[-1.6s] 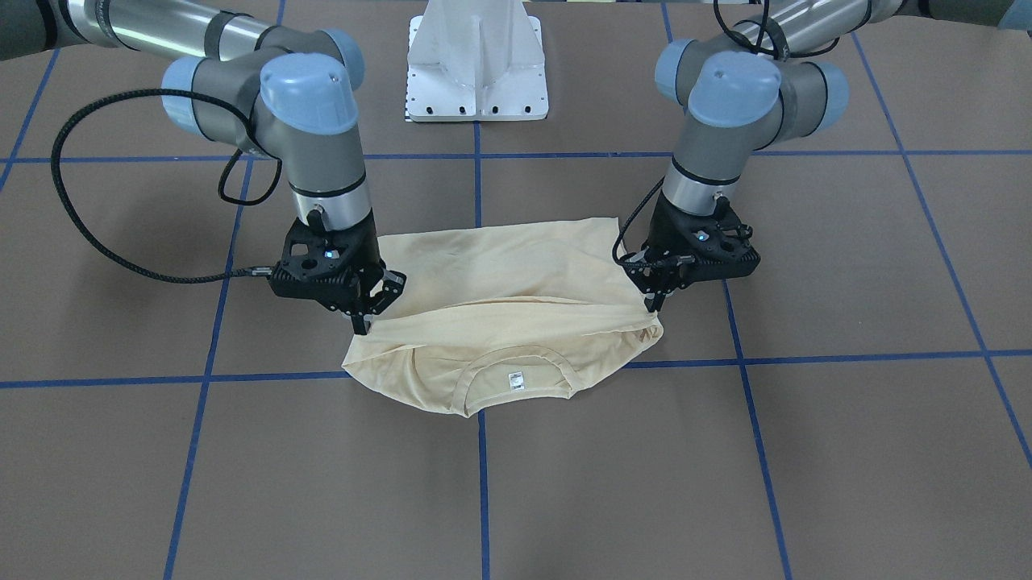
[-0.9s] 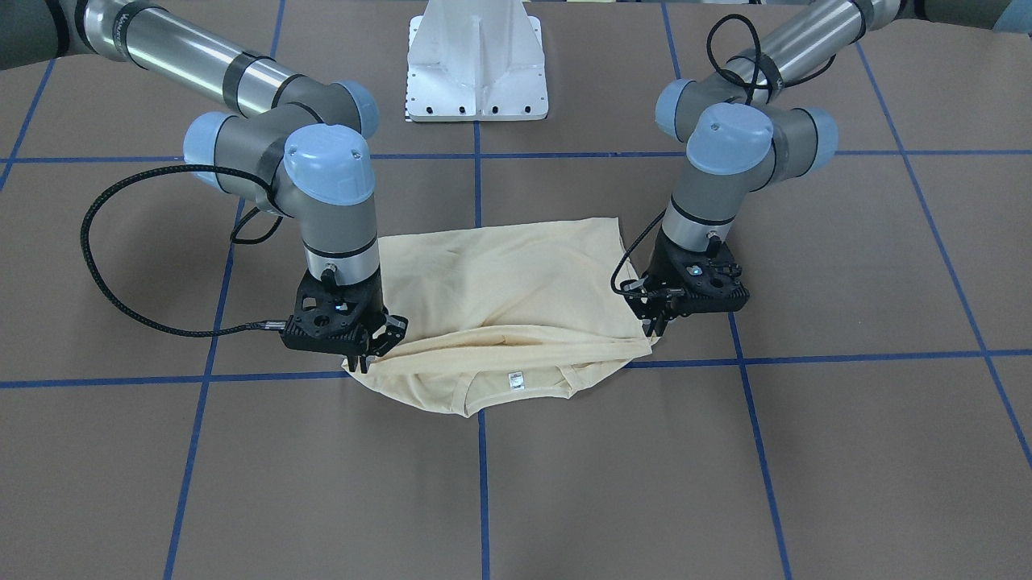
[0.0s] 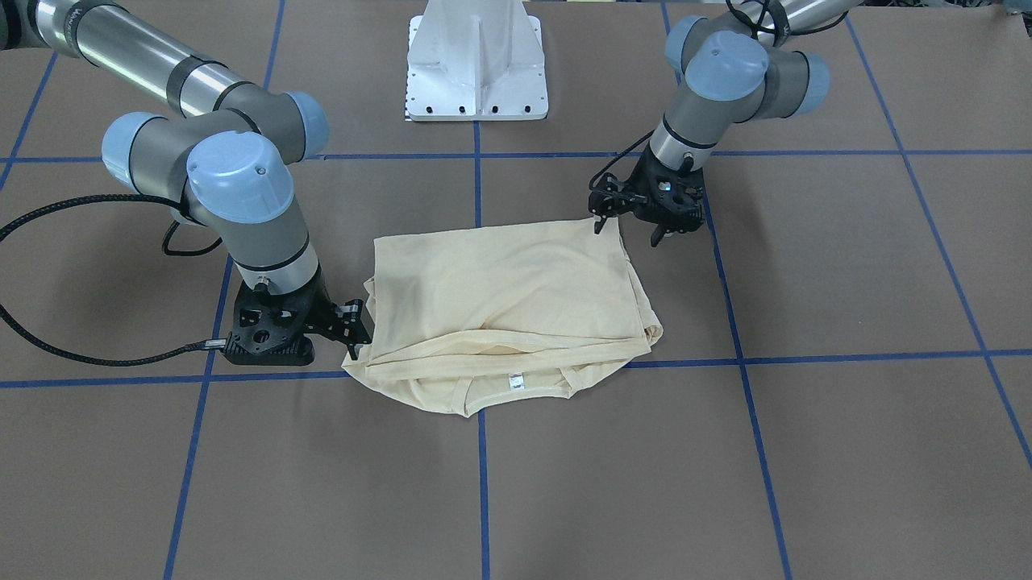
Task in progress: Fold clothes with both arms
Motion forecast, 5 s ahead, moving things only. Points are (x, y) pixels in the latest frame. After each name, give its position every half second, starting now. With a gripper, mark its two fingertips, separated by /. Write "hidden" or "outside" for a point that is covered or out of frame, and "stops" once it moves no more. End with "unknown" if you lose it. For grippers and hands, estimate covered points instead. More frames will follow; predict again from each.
cream T-shirt: (503, 316) (503, 316) (504, 316) (508, 317) (511, 317) (527, 330) (563, 361) (598, 391) (609, 401) stops
robot's left gripper: (647, 243)/(596, 230) (624, 223)/(578, 213) (621, 224)/(580, 215) (609, 225)/(590, 221) (606, 228)/(605, 228) (660, 274)/(660, 274) (714, 385)/(714, 385) (727, 479)/(727, 479) (769, 492)/(732, 482) (801, 462)/(732, 440) (801, 460)/(732, 437)
robot's right gripper: (353, 354)/(287, 353) (351, 353)/(285, 352) (352, 352)/(286, 352) (353, 352)/(287, 352) (354, 351)/(288, 351) (356, 350)/(290, 349) (357, 350)/(291, 349) (359, 349)/(293, 348) (381, 343)/(316, 342) (465, 340)/(406, 331) (502, 354)/(461, 348)

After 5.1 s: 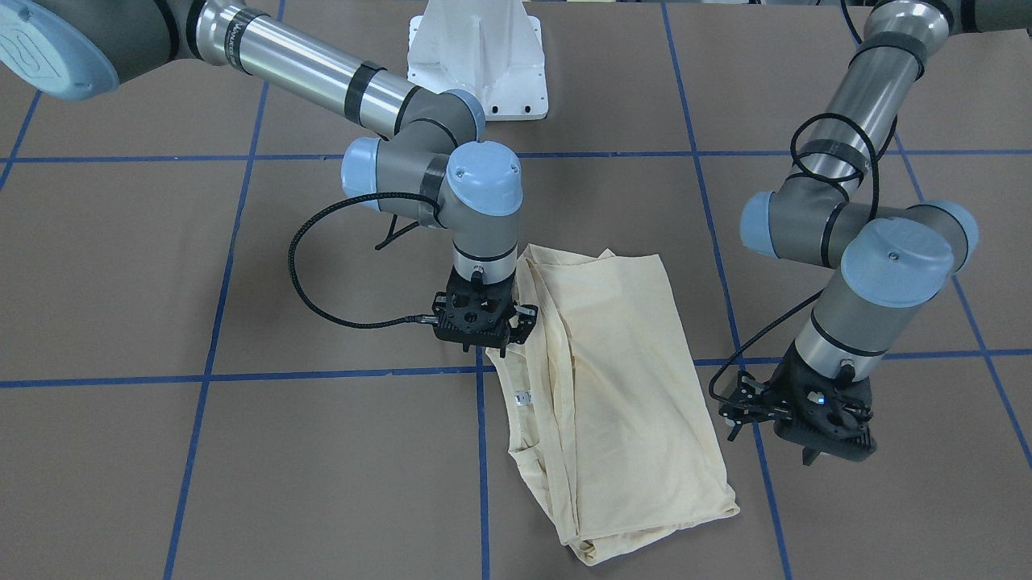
cream T-shirt: (609, 401) (609, 401) (609, 401) (609, 401) (597, 395) (564, 376) (524, 349) (514, 343) stops
robot's right gripper: (501, 354)/(467, 349) (503, 347)/(474, 343) (504, 344)/(477, 341) (496, 342)/(492, 341) (492, 337)/(491, 337) (433, 296)/(432, 296) (414, 268)/(408, 268) (466, 282)/(414, 278) (501, 290)/(447, 283) (484, 286)/(451, 282) (447, 277)/(447, 277)

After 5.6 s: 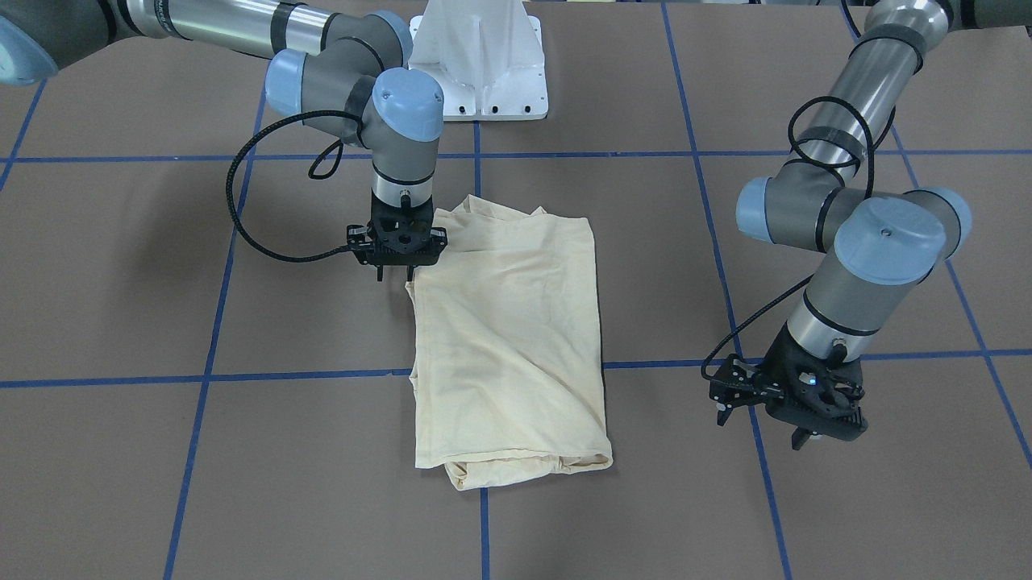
robot's left gripper: (790, 445)/(722, 422) (783, 435)/(716, 413) (707, 331)/(651, 311) (626, 261)/(576, 251) (609, 242)/(565, 238) (594, 237)/(565, 235) (592, 234)/(563, 231) (589, 231)/(563, 230) (576, 226)/(575, 226) (577, 209)/(576, 209) (577, 209)/(576, 209)
robot's right gripper: (406, 277)/(382, 277) (443, 269)/(387, 269) (427, 248)/(369, 249) (396, 243)/(338, 244) (390, 244)/(333, 245) (391, 244)/(333, 245) (392, 243)/(334, 244) (393, 242)/(335, 244) (393, 242)/(336, 244) (403, 242)/(347, 241) (441, 252)/(387, 246)

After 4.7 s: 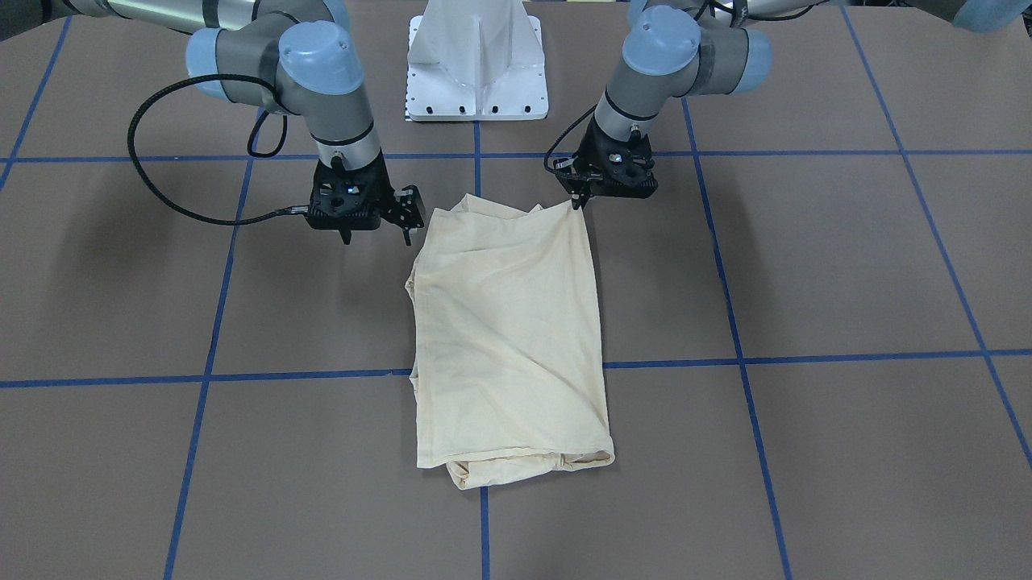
cream T-shirt: (510, 342) (510, 342) (510, 342) (510, 342) (510, 342) (510, 341) (510, 336) (511, 330) (507, 306) (495, 255) (487, 222)
robot's left gripper: (577, 209)/(576, 209) (576, 209)/(576, 209) (576, 209)/(576, 209) (576, 208)/(575, 208) (576, 207)/(575, 207) (575, 207)/(575, 207) (575, 207)/(574, 207) (573, 204)/(572, 204) (561, 162)/(560, 162) (546, 88)/(545, 88) (552, 112)/(552, 112)
robot's right gripper: (423, 247)/(368, 244) (445, 260)/(395, 253) (442, 271)/(405, 266) (440, 274)/(407, 270) (437, 275)/(414, 273) (435, 275)/(417, 273) (431, 270)/(428, 270) (431, 267)/(430, 267) (422, 224)/(420, 224) (413, 149)/(412, 149) (401, 171)/(399, 171)

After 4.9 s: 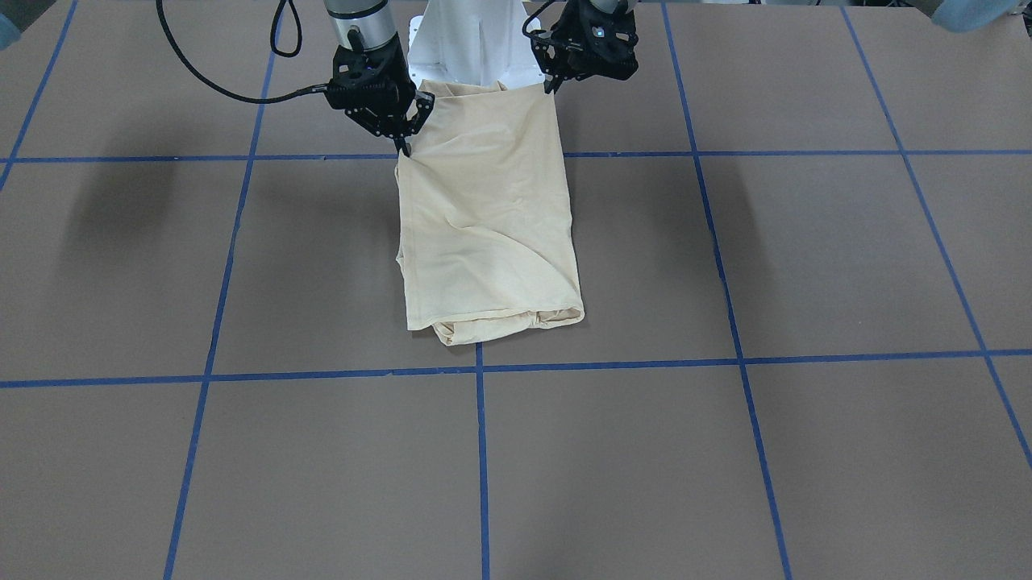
cream T-shirt: (487, 216) (488, 242) (488, 268) (489, 289) (490, 296) stops
robot's left gripper: (549, 96)/(548, 95) (556, 164)/(555, 164) (560, 214)/(559, 214) (573, 262)/(572, 262) (590, 283)/(588, 283) (652, 296)/(596, 286) (694, 309)/(633, 291) (697, 309)/(637, 291) (695, 305)/(634, 286) stops
robot's right gripper: (406, 156)/(405, 156) (400, 222)/(399, 222) (404, 263)/(403, 263) (415, 300)/(413, 300) (426, 340)/(410, 338) (473, 317)/(413, 311) (500, 245)/(443, 237) (486, 252)/(461, 248) (479, 289)/(460, 287) (472, 350)/(457, 348) (475, 376)/(456, 376)

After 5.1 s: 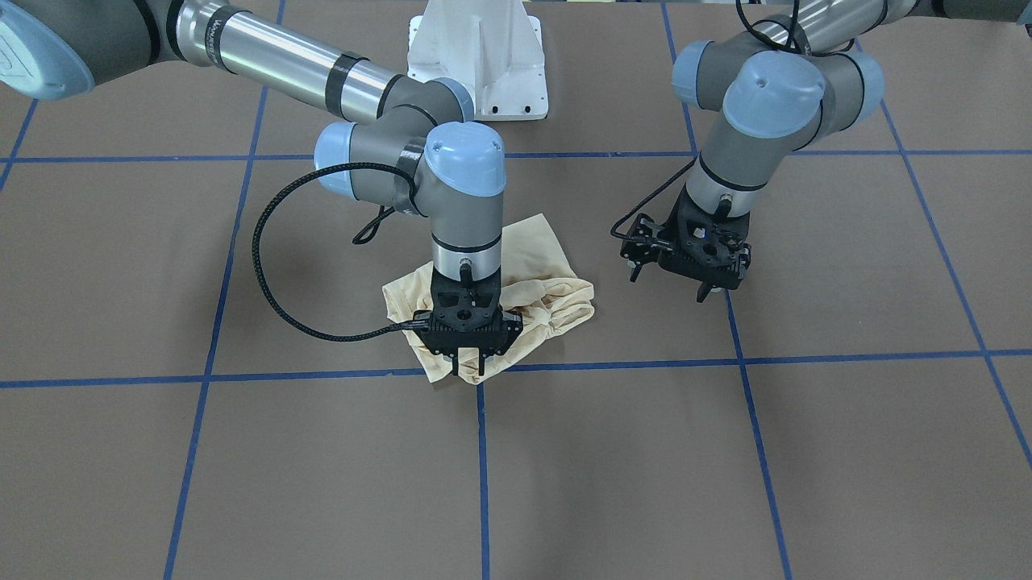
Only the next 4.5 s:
robot's left gripper: (696, 299)/(635, 280) (698, 299)/(637, 280) (699, 299)/(638, 280) (699, 299)/(638, 280) (698, 298)/(638, 280) (699, 298)/(638, 280) (727, 277)/(664, 257) (862, 256)/(788, 233) outside/(996, 197) outside
robot's right gripper: (482, 351)/(460, 350) (483, 280)/(453, 277) (466, 282)/(442, 281) (443, 306)/(442, 306) (434, 376)/(433, 376) (480, 380)/(440, 385) (458, 362)/(390, 367) (294, 334)/(215, 345) (39, 310)/outside outside

